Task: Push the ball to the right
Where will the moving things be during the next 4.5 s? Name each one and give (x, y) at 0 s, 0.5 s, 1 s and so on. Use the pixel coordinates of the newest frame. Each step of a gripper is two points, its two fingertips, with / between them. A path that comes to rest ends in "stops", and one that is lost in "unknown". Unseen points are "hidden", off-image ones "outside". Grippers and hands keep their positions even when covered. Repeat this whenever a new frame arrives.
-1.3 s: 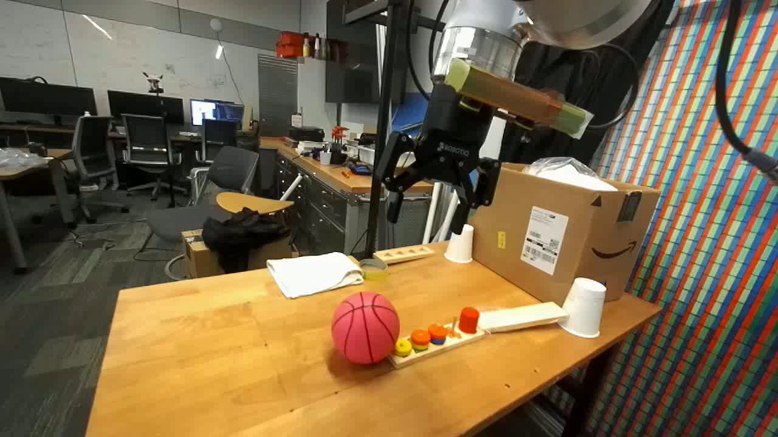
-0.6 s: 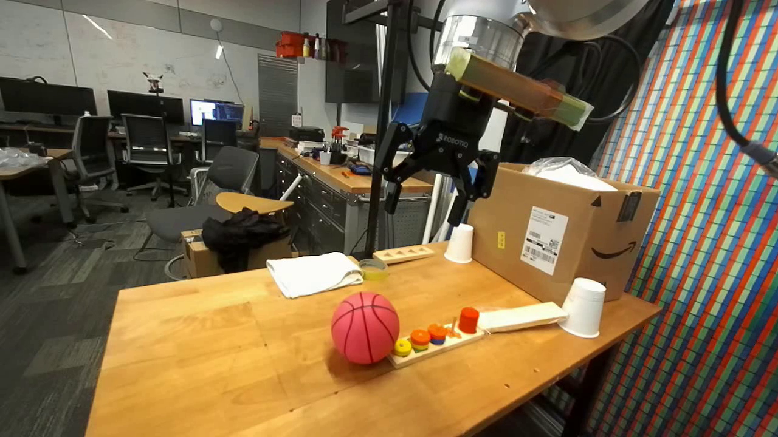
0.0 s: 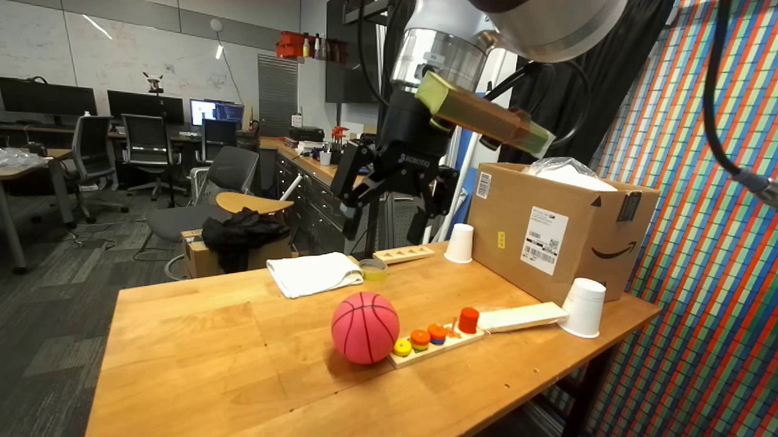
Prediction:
pink toy basketball: (365, 328) (365, 328) (365, 328) (365, 328) (386, 314) (416, 295) (448, 288) (487, 284) (515, 282) (508, 284)
wooden peg board with colorful rings: (438, 340) (438, 340) (438, 340) (438, 340) (448, 338) stops
gripper: (411, 241)/(352, 238) (347, 292)/(286, 305) (311, 333)/(252, 354) (311, 353)/(258, 375) (361, 323)/(324, 344) (428, 231)/(401, 248) (441, 224)/(411, 240) (424, 295)/(390, 318) (445, 299)/(412, 318) (463, 292)/(430, 307)

